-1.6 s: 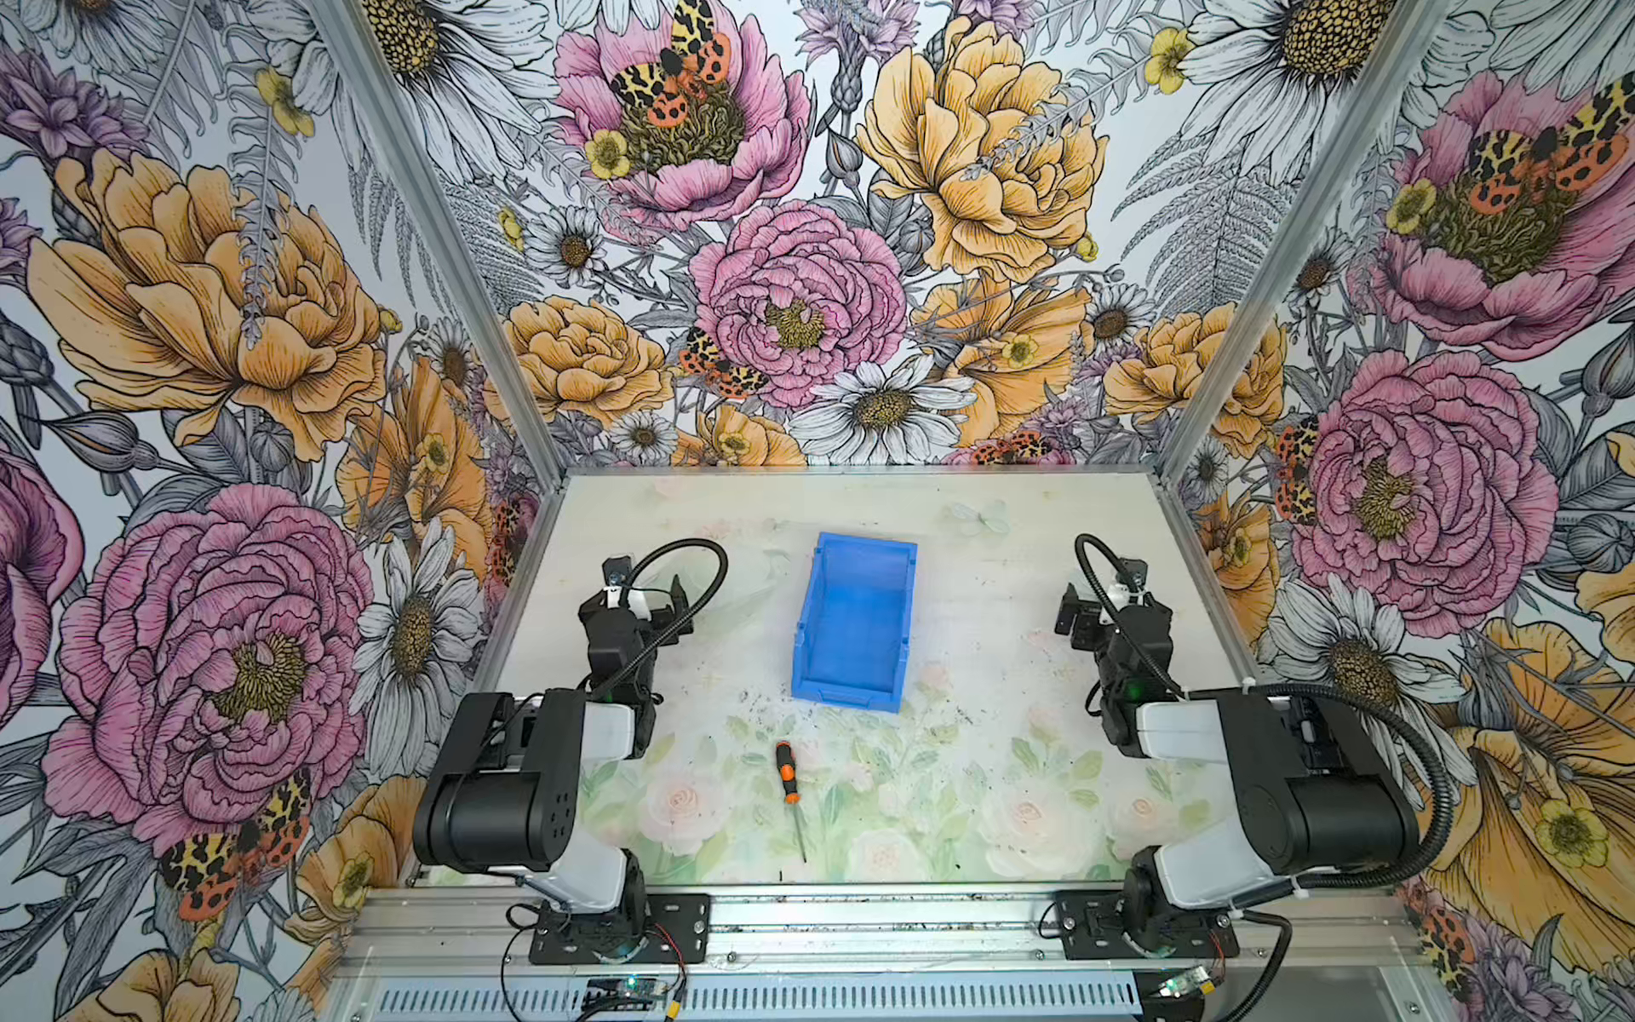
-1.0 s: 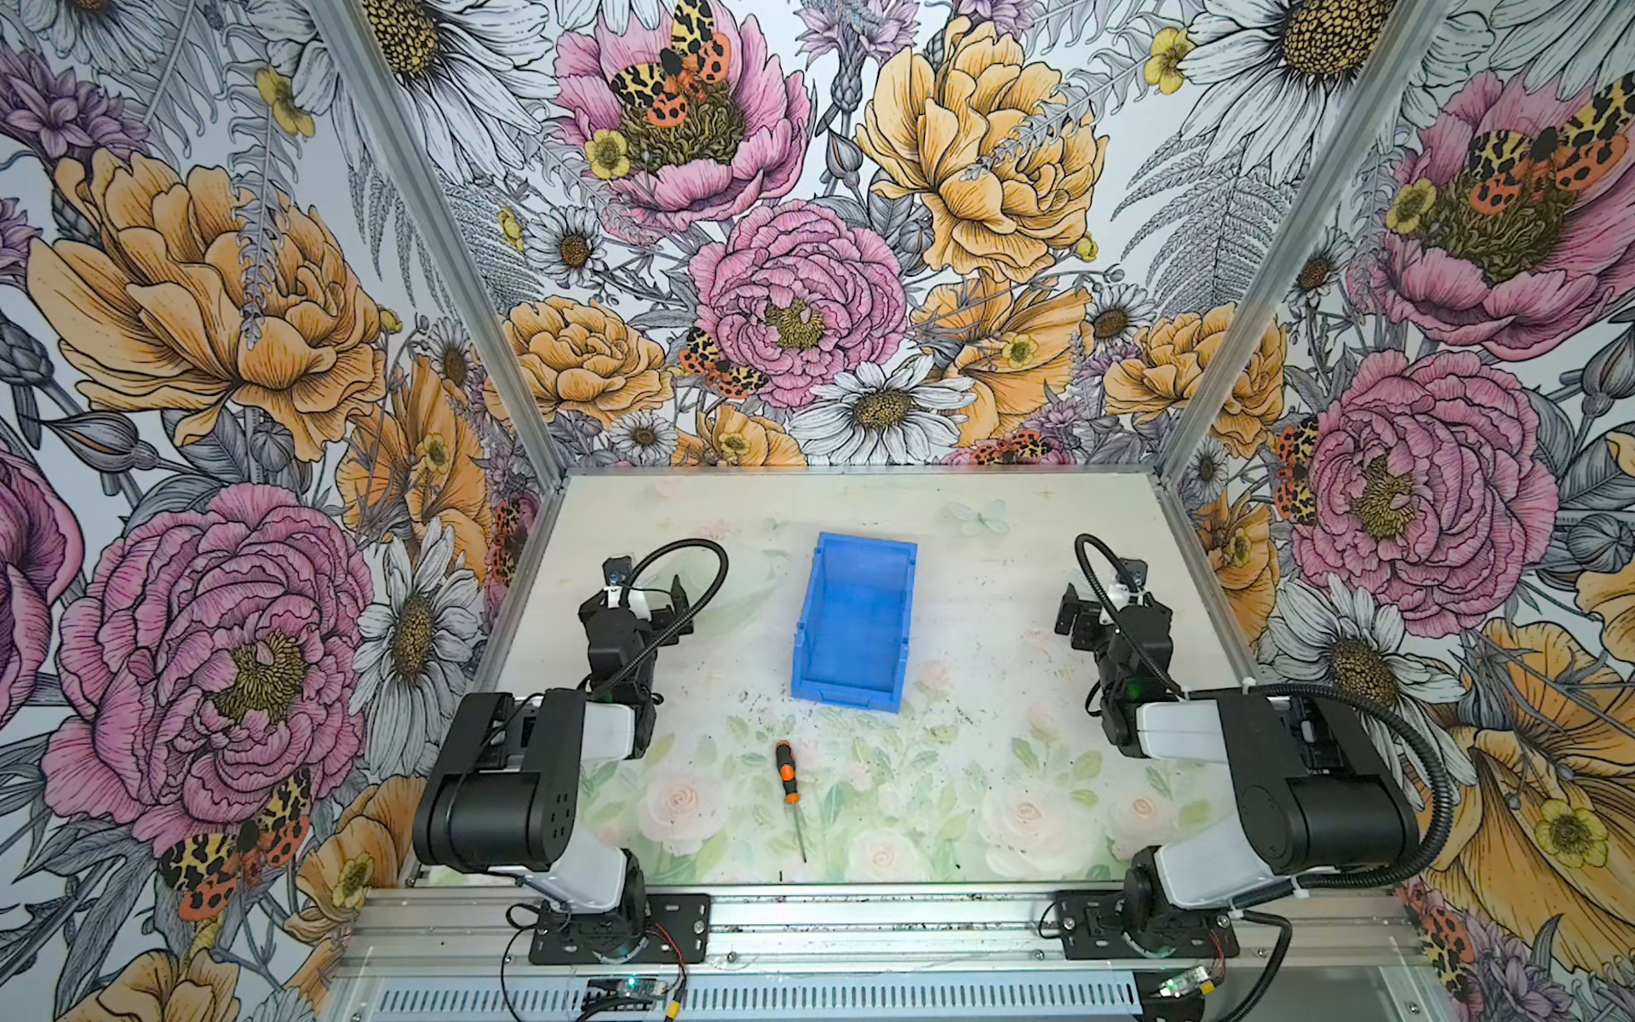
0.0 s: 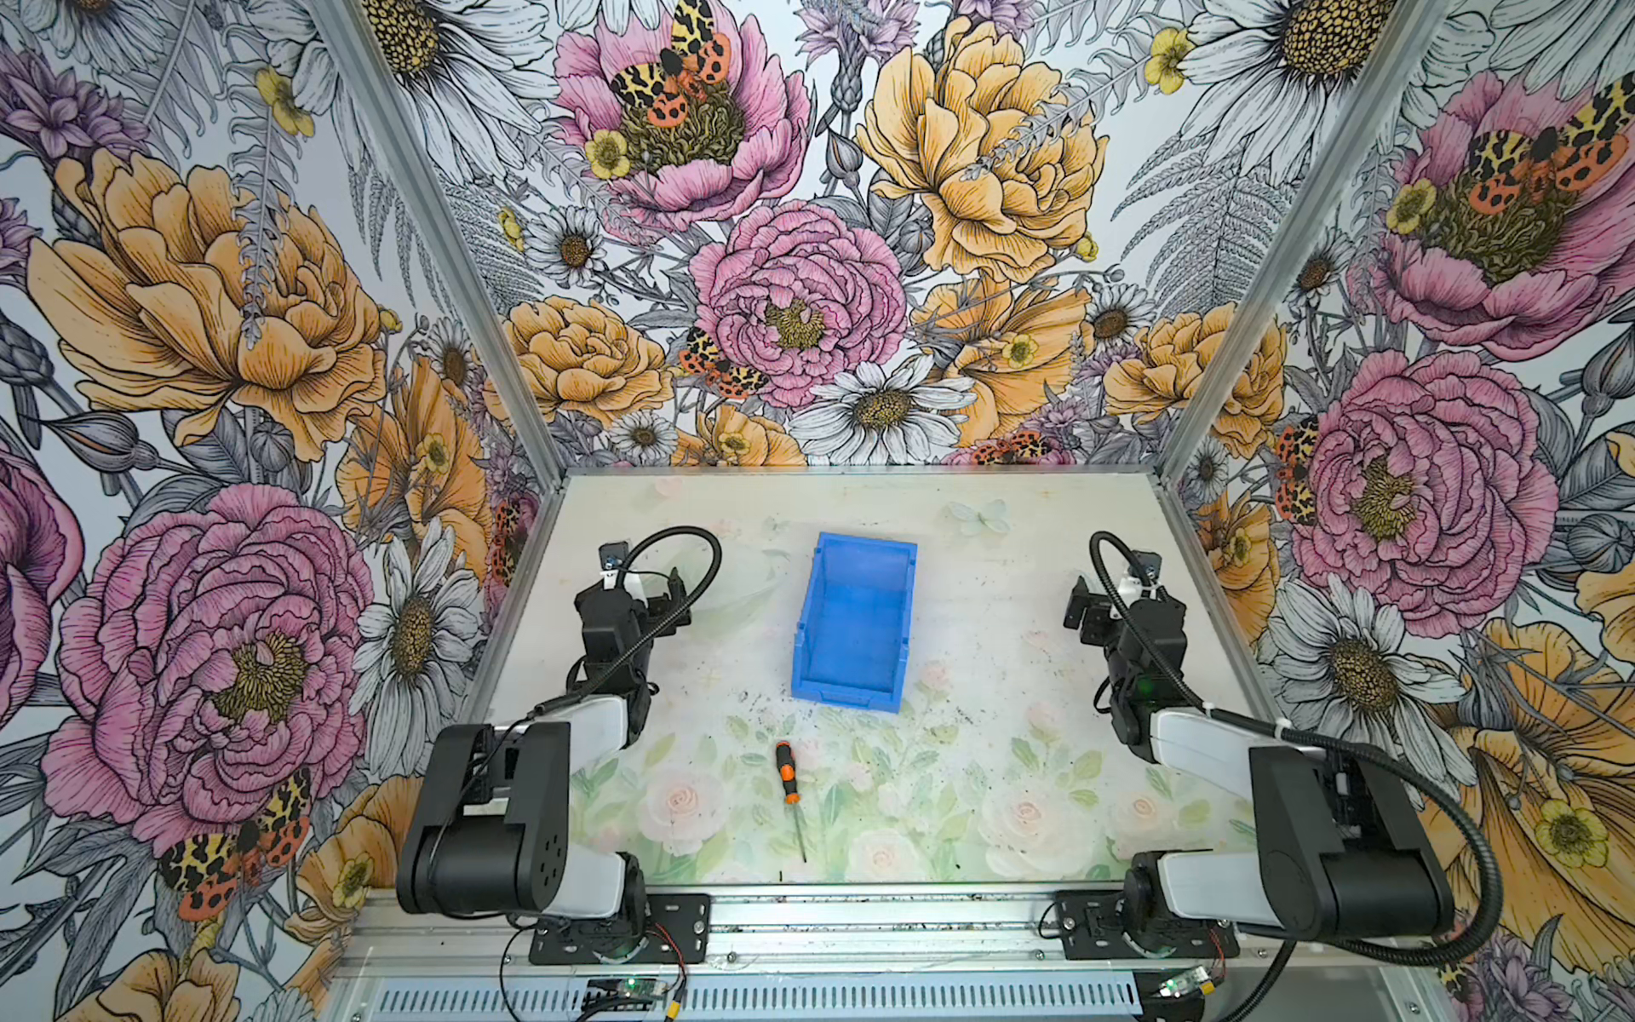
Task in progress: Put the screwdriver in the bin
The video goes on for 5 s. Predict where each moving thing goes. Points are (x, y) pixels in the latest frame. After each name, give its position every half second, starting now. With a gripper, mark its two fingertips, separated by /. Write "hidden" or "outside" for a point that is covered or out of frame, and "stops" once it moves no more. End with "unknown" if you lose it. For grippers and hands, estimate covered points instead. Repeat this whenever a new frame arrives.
orange and black screwdriver: (792, 795) (792, 795) (792, 795) (792, 795) (792, 795) (792, 795) (792, 797) (794, 797) (828, 700) (838, 624) (849, 615)
left gripper: (631, 588)/(680, 590) (672, 599)/(718, 603) (716, 617)/(757, 623) (771, 661)/(801, 670) (777, 701)/(812, 706) (770, 749)/(812, 748) (777, 767)/(806, 764) (779, 769)/(805, 766) (815, 672)/(840, 672) (828, 595)/(853, 598) (840, 589)/(866, 592)
right gripper: (1073, 598)/(1121, 595) (1026, 601)/(1072, 600) (977, 612)/(1020, 611) (919, 660)/(962, 653) (901, 698)/(948, 685) (906, 712)/(954, 700) (907, 715)/(955, 703) (907, 715)/(955, 703) (912, 708)/(961, 695) (930, 680)/(978, 675) (936, 669)/(985, 666)

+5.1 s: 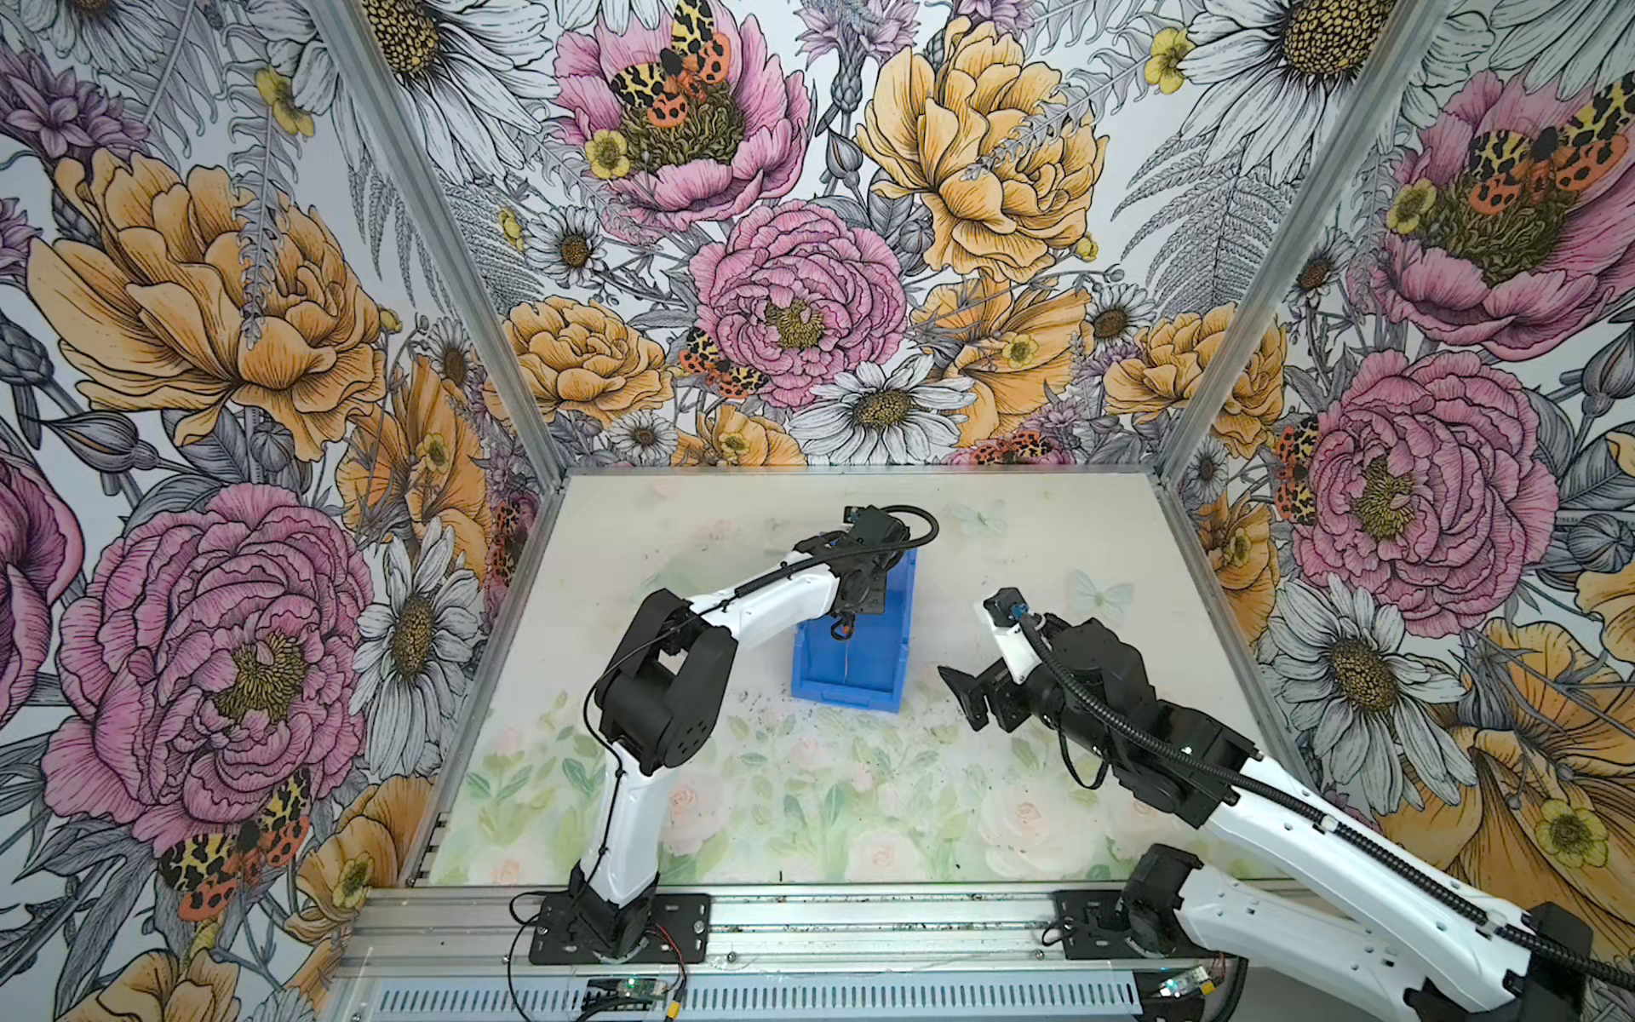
left gripper: (843, 588)/(869, 590) (846, 600)/(871, 604) (849, 611)/(874, 616) (851, 613)/(876, 618) (850, 613)/(877, 618) (846, 613)/(884, 618) (846, 590)/(892, 595) (788, 608)/(834, 613) (731, 625)/(777, 630) (672, 643)/(720, 647) (621, 656)/(675, 656)
right gripper: (938, 667)/(986, 664) (938, 667)/(986, 664) (938, 666)/(987, 664) (941, 664)/(989, 664) (945, 663)/(994, 661) (958, 659)/(1009, 659) (968, 652)/(1019, 654) (1013, 652)/(1066, 655) (1058, 652)/(1112, 656) (1093, 656)/(1150, 660) (1091, 671)/(1150, 671)

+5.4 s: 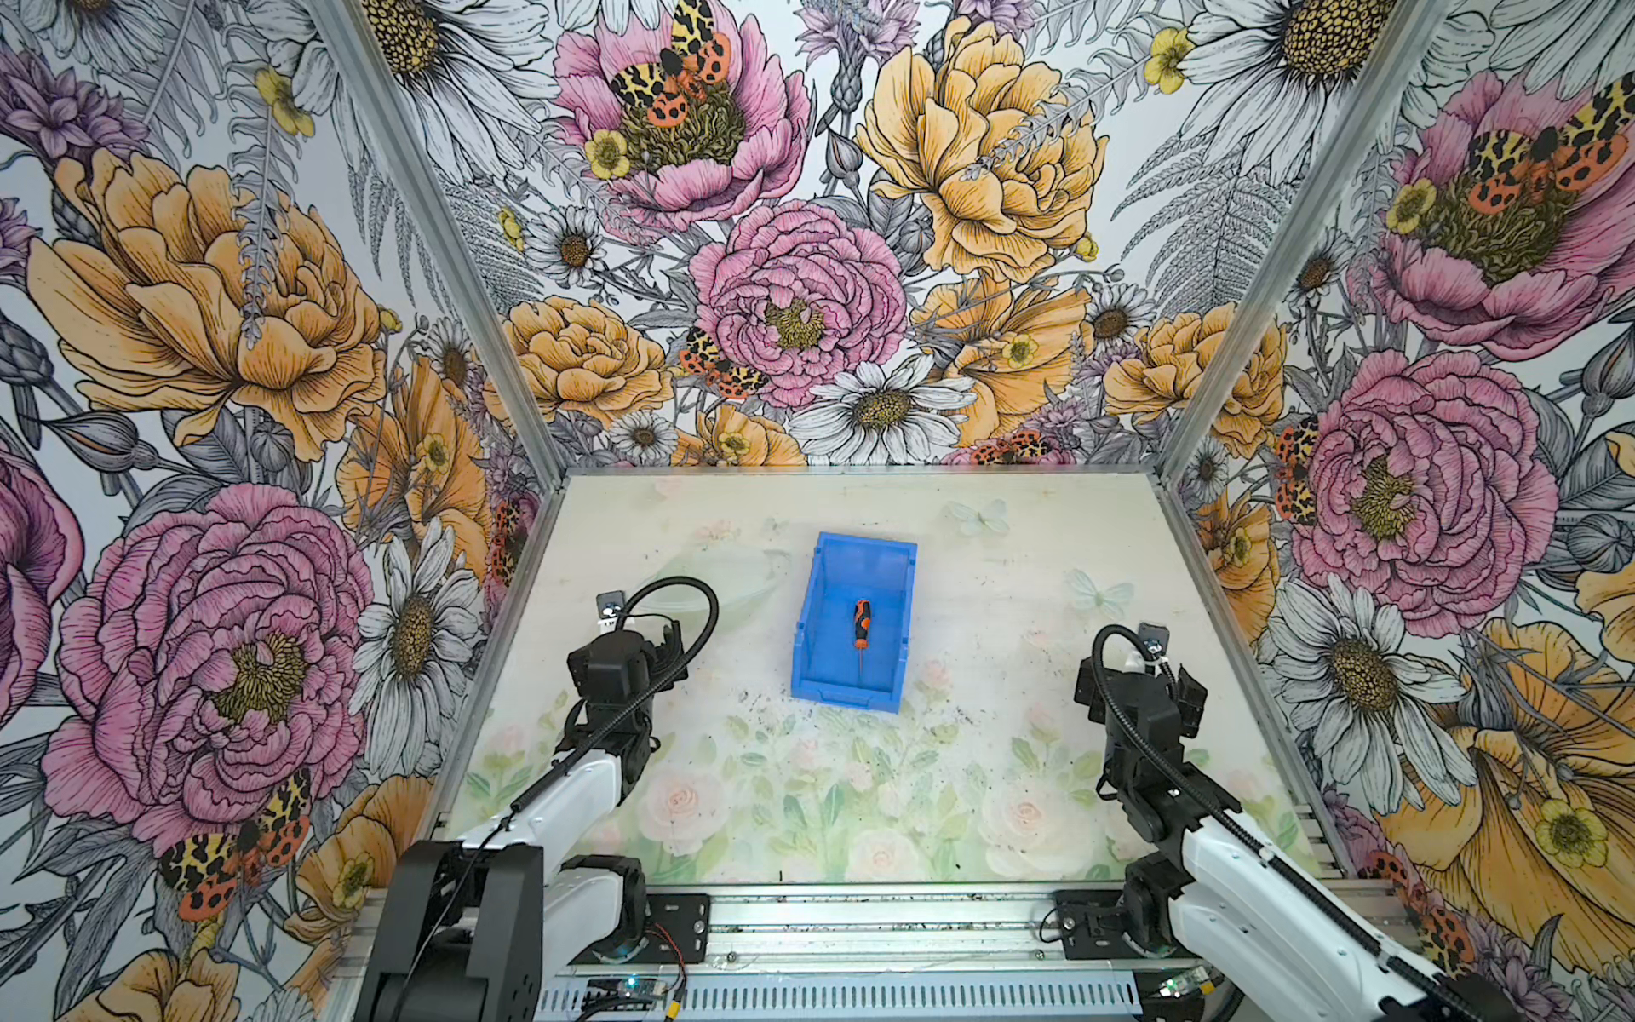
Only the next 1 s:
left gripper: (623, 641)/(677, 641) (629, 612)/(681, 612) (633, 601)/(682, 601)
right gripper: (1083, 669)/(1139, 669) (1079, 646)/(1132, 646) (1075, 622)/(1125, 622)

